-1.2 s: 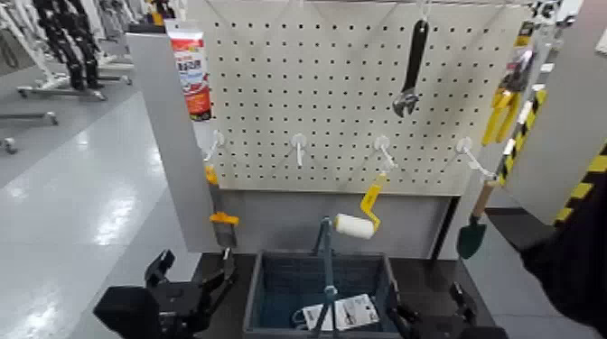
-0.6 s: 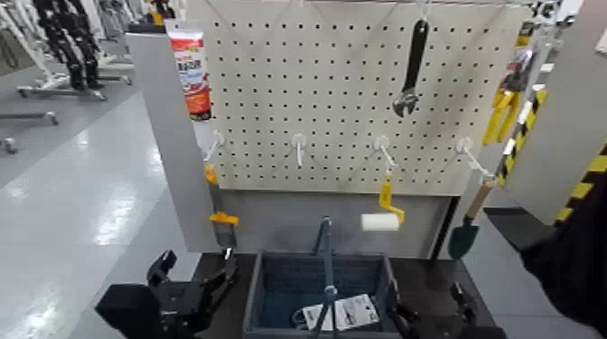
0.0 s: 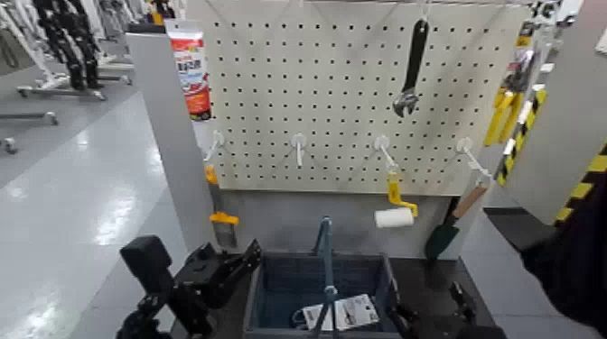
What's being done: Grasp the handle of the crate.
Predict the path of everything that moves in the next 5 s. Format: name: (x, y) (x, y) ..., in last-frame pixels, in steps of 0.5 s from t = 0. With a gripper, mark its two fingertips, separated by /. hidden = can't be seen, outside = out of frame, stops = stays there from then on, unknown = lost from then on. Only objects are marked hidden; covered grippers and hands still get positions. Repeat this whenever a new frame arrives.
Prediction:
blue-gray crate with handle: (323, 295) (323, 295) (323, 295) (323, 295) (323, 295) (323, 295) (326, 294) (328, 293) (330, 292) (330, 302) (331, 311)
white carded tool package: (337, 313) (337, 313) (337, 313) (337, 313) (337, 313) (337, 313) (335, 310) (333, 307) (331, 304) (335, 316) (339, 327)
left gripper: (208, 246)/(256, 242) (244, 248)/(280, 238) (274, 256)/(303, 235) (303, 259)/(322, 232) (312, 261)/(330, 232) (322, 264)/(337, 232) (327, 264)/(340, 239) (333, 264)/(344, 247) (339, 264)/(347, 254) (343, 277)/(351, 268) (347, 290)/(356, 281)

